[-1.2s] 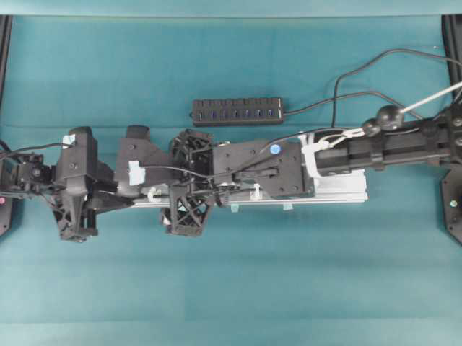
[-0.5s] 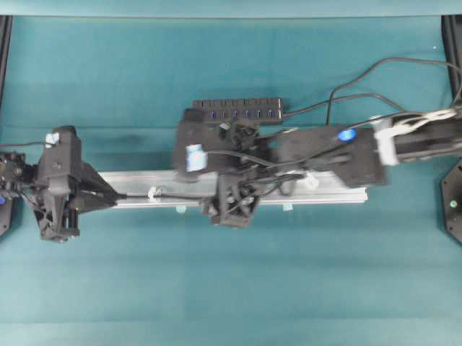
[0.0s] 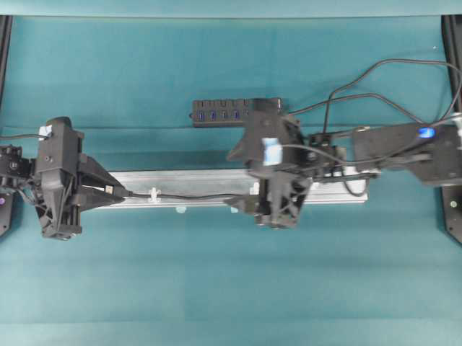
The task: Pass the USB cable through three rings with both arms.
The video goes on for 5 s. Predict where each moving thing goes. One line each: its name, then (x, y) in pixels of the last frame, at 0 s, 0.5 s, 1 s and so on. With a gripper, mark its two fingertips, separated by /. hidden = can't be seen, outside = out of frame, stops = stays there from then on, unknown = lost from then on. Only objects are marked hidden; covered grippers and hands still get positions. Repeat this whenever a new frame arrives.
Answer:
robot's right gripper: (227, 206)/(229, 157) (268, 202)/(270, 156) (290, 201)/(291, 158) (291, 200)/(292, 157) (290, 201)/(291, 158) stops

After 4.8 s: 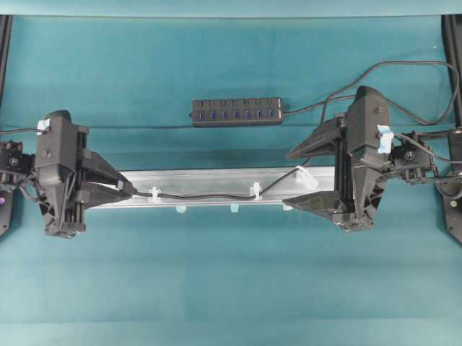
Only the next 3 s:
robot's right gripper: (288, 202)/(290, 161) (287, 202)/(289, 160) (281, 201)/(281, 158) stops

